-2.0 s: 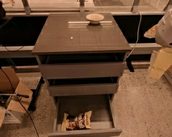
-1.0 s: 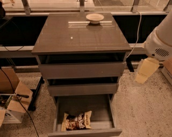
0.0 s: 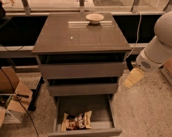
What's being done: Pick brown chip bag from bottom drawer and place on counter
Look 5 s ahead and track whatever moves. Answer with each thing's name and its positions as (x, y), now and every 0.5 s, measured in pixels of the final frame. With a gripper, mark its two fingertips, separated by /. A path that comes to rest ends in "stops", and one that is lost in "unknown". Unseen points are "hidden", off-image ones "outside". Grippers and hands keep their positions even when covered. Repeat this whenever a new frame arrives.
robot gripper with yellow fingers: (124, 89)/(123, 85) (117, 91)/(116, 87) (100, 97)/(100, 91) (90, 104)/(91, 98) (84, 110)/(87, 104) (83, 112)/(86, 106) (82, 114)/(86, 107) (80, 112)/(84, 106) (80, 112)/(83, 109) (79, 113)/(81, 112) (79, 113)/(80, 115)

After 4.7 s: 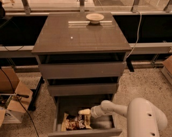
brown chip bag: (77, 121) (75, 121) (76, 121) (80, 119) (88, 117) (92, 110) (100, 97) (107, 81) (110, 64) (113, 53) (110, 47)
robot gripper with yellow fingers: (78, 113)/(80, 113) (79, 114)/(81, 115) (81, 113)/(82, 114) (83, 111)/(84, 112) (87, 108)/(88, 109) (93, 100)/(94, 101) (101, 87)/(103, 89) (108, 71)/(109, 72) (110, 51)/(111, 52) (111, 38)/(112, 38) (109, 31)/(110, 31)

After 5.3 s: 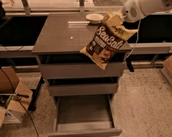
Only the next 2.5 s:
brown chip bag: (107, 40) (102, 35) (96, 30) (94, 30) (92, 30) (91, 31)
robot gripper with yellow fingers: (106, 23)/(107, 24) (101, 17)/(102, 17) (96, 10)/(98, 10) (96, 12)/(98, 12) (95, 14)/(97, 14) (95, 15)/(97, 15)

